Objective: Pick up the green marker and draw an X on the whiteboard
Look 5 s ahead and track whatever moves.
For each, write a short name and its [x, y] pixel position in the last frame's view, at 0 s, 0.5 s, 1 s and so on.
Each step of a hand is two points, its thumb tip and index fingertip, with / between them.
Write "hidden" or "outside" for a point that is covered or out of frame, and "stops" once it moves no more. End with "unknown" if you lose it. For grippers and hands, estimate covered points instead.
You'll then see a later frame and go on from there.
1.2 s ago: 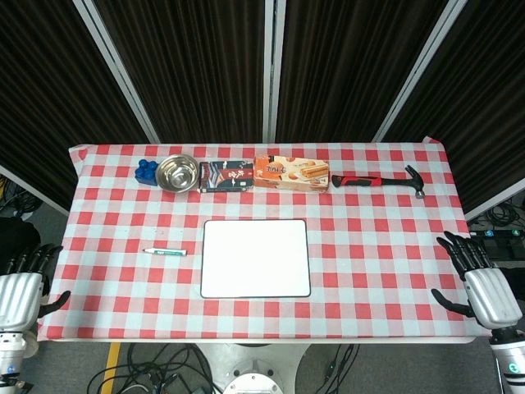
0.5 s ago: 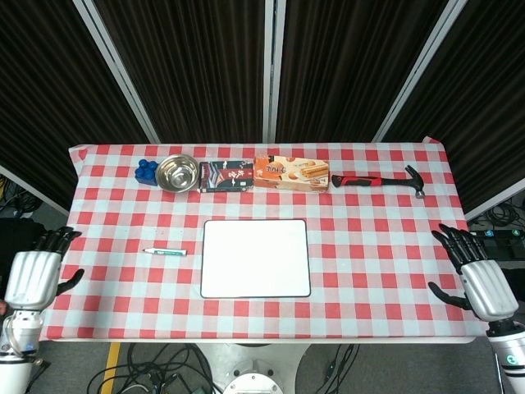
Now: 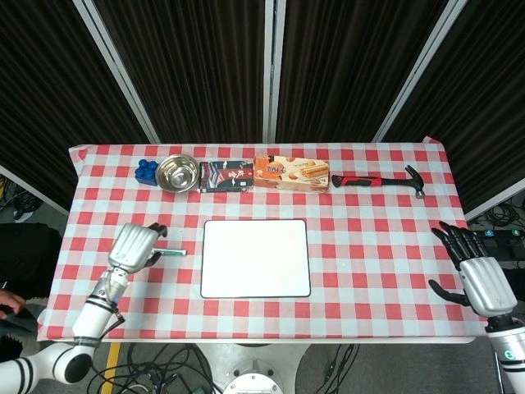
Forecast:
green and white marker: [165, 251] [165, 251] [165, 251] [166, 251] [173, 251] [208, 254] [232, 259] [250, 258] [262, 257] [245, 255] [243, 266]
left robot hand: [159, 254]/[166, 235] [171, 256]/[178, 241] [170, 256]/[177, 243] [171, 254]/[178, 243] [179, 255]/[184, 245] [211, 258]/[212, 247] [235, 262]/[238, 252] [253, 262]/[256, 252] [265, 260]/[268, 250] [249, 259]/[250, 248] [246, 270]/[248, 260]
right robot hand: [429, 281]/[431, 229] [434, 284]/[436, 231] [436, 286]/[439, 233] [438, 287]/[442, 234] [439, 287]/[444, 235] [439, 289]/[444, 236] [441, 291]/[447, 238] [447, 292]/[454, 238] [451, 292]/[460, 239] [447, 292]/[454, 239] [447, 293]/[455, 240]

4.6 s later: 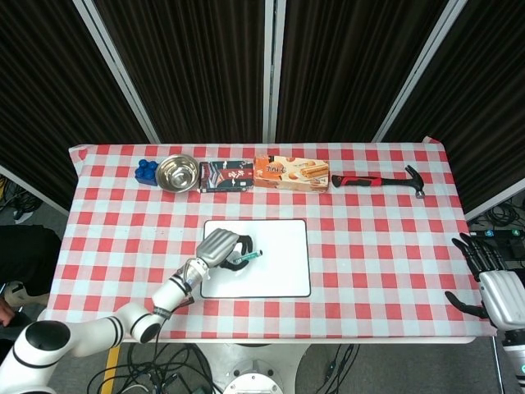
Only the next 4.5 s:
green and white marker: [244, 258] [243, 268] [245, 258] [252, 262] [255, 260] [250, 257] [246, 257] [235, 257] [208, 244] [190, 234]
left robot hand: [248, 262]/[249, 251] [245, 272]/[248, 262] [249, 262]/[250, 251] [255, 266]/[257, 255] [258, 264]/[260, 253] [253, 261]/[255, 251] [249, 260]/[250, 250] [237, 260]/[238, 250] [212, 248]/[213, 237] [194, 238]/[197, 227]

